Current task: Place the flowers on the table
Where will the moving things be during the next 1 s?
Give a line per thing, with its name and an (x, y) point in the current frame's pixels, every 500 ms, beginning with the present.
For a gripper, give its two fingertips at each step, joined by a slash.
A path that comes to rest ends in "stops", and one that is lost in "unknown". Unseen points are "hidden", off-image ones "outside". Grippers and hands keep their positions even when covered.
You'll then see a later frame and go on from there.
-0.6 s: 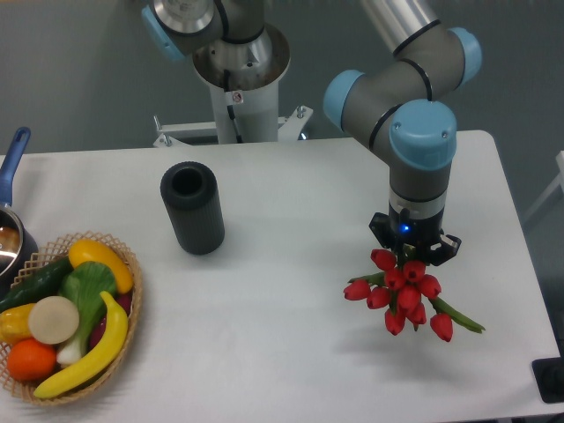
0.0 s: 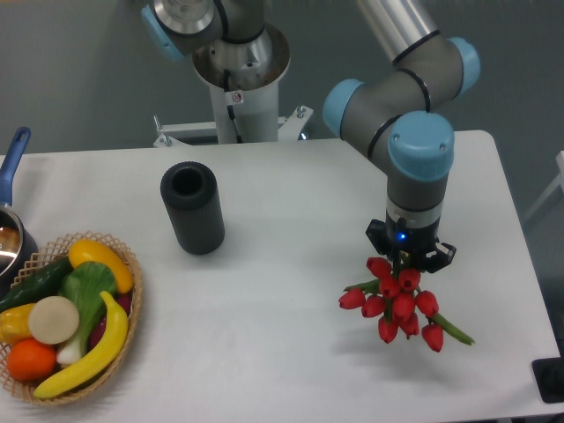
bouquet of red tulips: (398, 302) (386, 315) (375, 326)
black robot gripper: (397, 271)/(412, 274) (383, 278)/(410, 287) (370, 282)/(412, 300)

